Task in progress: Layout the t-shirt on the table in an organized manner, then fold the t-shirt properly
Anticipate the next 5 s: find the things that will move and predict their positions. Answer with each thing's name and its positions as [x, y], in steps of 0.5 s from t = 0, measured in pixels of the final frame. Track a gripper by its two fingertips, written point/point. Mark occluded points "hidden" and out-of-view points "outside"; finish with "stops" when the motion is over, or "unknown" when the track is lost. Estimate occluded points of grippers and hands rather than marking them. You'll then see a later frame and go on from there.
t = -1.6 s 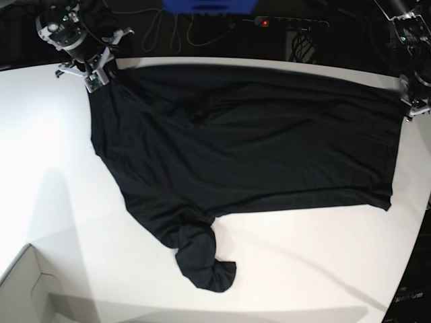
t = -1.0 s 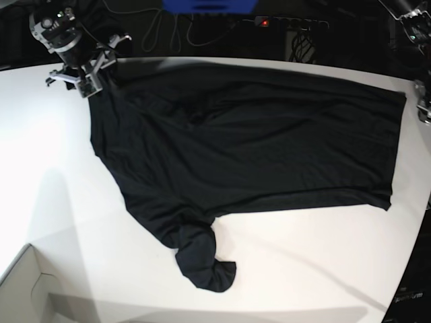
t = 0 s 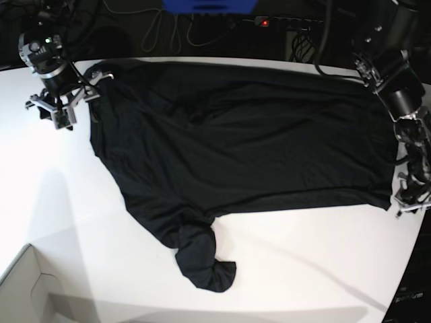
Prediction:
black long-sleeved t-shirt: [236, 147] [236, 147] [236, 147] [236, 147] [236, 147] [236, 147] [236, 145] [236, 140] [237, 134] [238, 129] [237, 128]
robot's left gripper: [410, 201]/[404, 211] [389, 200]/[380, 209] [388, 201]/[381, 208] [384, 204]/[383, 205] [384, 203]/[383, 204] [384, 203]/[383, 204] [390, 219]/[389, 219] [389, 213]/[389, 214] [408, 193]/[407, 194] [424, 177]/[424, 178] [413, 151]/[412, 151]
robot's right gripper: [95, 118]/[72, 125] [96, 117]/[73, 124] [95, 125]/[72, 132] [132, 184]/[111, 189] [137, 199]/[119, 202] [146, 202]/[130, 203] [128, 195]/[127, 195] [111, 194]/[111, 194] [113, 164]/[113, 164] [120, 137]/[119, 138] [131, 110]/[130, 111]

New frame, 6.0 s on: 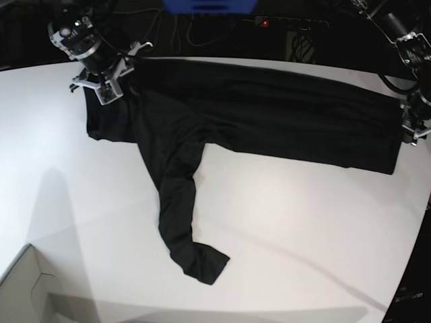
black long-sleeved t-shirt: [236, 127] [236, 127] [236, 127] [236, 127] [236, 127] [236, 127] [236, 127] [236, 126] [237, 124] [241, 120] [244, 117]
robot's left gripper: [408, 133]/[405, 142] [414, 135]/[410, 147] [427, 153]/[424, 166] [414, 153]/[409, 165] [426, 134]/[422, 146] [426, 131]/[421, 143] [427, 131]/[422, 143] [427, 131]/[422, 143] [427, 132]/[422, 144] [426, 133]/[421, 145] [427, 137]/[422, 150]
robot's right gripper: [136, 92]/[126, 97] [126, 102]/[110, 110] [122, 148]/[100, 157] [153, 187]/[133, 194] [167, 206]/[149, 211] [165, 203]/[149, 207] [164, 202]/[149, 206] [166, 196]/[160, 198] [184, 202]/[182, 203] [273, 143]/[271, 145] [300, 111]/[296, 120]

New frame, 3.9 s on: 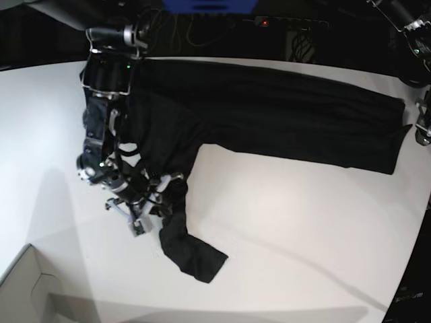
black long-sleeved t-shirt: [236, 125] [240, 121] [244, 117] [244, 117] [244, 117] [244, 117] [244, 117] [244, 117] [245, 116] [244, 113] [244, 112]
robot's left gripper: [427, 132]/[422, 144] [426, 133]/[421, 145] [426, 134]/[421, 146] [410, 180]/[402, 191] [282, 212]/[258, 212] [227, 194]/[203, 184] [223, 190]/[201, 180] [212, 186]/[212, 185] [266, 220]/[265, 220] [381, 182]/[381, 183] [402, 154]/[401, 154]
robot's right gripper: [165, 210]/[162, 211] [263, 151]/[261, 153] [298, 114]/[295, 120] [261, 146]/[247, 161] [115, 162]/[98, 167] [103, 147]/[86, 150] [103, 146]/[86, 149] [104, 146]/[87, 149] [105, 141]/[88, 144] [113, 141]/[95, 144] [121, 141]/[104, 144]

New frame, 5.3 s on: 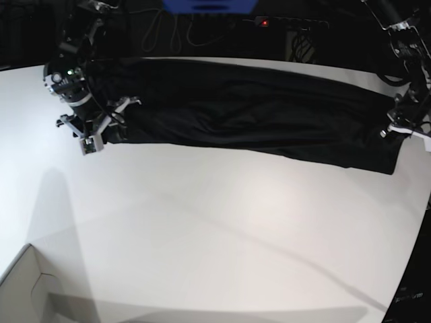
robot's left gripper: [390, 143]/[389, 143] [394, 141]/[393, 141] [394, 142]/[394, 142] [394, 142]/[394, 142] [402, 143]/[401, 143] [412, 154]/[412, 154] [395, 141]/[395, 142] [408, 130]/[398, 140] [414, 133]/[402, 142] [413, 131]/[391, 146] [397, 132]/[374, 144]
robot's right gripper: [122, 135]/[105, 138] [150, 130]/[129, 139] [151, 124]/[134, 132] [136, 122]/[135, 123] [121, 116]/[120, 117] [129, 93]/[129, 94] [133, 85]/[132, 86] [133, 86]/[132, 86] [133, 90]/[132, 90] stops

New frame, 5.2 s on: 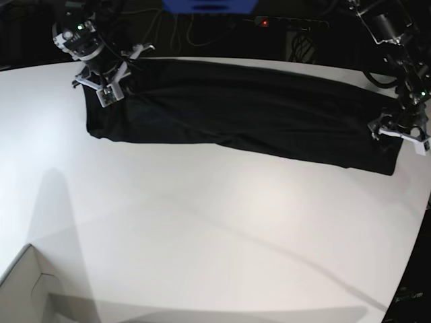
black long-sleeved t-shirt: [244, 112] [243, 111] [240, 111] [234, 110] [216, 108] [205, 107] [201, 106] stops
robot's left gripper: [397, 135]/[374, 147] [390, 131]/[384, 135] [385, 135]/[382, 136] [380, 152]/[377, 153] [301, 147]/[296, 147] [250, 132]/[246, 130] [228, 137]/[224, 135] [220, 125]/[215, 122] [214, 133]/[196, 120] [255, 139]/[243, 133] [195, 97]/[188, 88]
robot's right gripper: [133, 90]/[132, 90] [133, 96]/[132, 96] [133, 96]/[132, 96] [132, 97]/[131, 98] [132, 97]/[131, 98] [132, 97]/[131, 98] [132, 97]/[131, 97] [132, 96]/[131, 96] [134, 101]/[121, 106] [112, 116]/[98, 119] [111, 116]/[97, 119]

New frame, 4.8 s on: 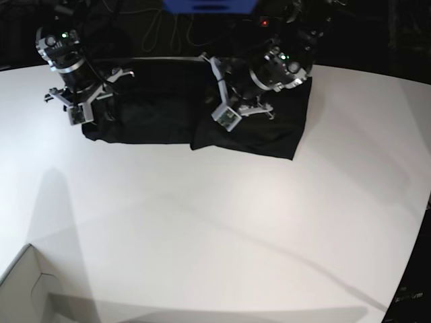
black long-sleeved t-shirt: [198, 106] [198, 106] [198, 106] [195, 106] [192, 106] [199, 106] [205, 106] [205, 106] [208, 106] [213, 106] [211, 109]
robot's left gripper: [212, 104]/[204, 97] [218, 119]/[209, 111] [312, 134]/[278, 123] [302, 124]/[271, 122] [278, 123]/[271, 122] [280, 122]/[274, 122] [296, 121]/[290, 121] stops
robot's right gripper: [111, 115]/[97, 119] [111, 116]/[97, 119] [117, 115]/[94, 120] [117, 115]/[94, 120] [105, 115]/[83, 118] [102, 110]/[82, 110] [114, 111]/[94, 113] [116, 112]/[96, 114] [130, 112]/[110, 115] [133, 115]/[127, 116] [121, 127]/[118, 127]

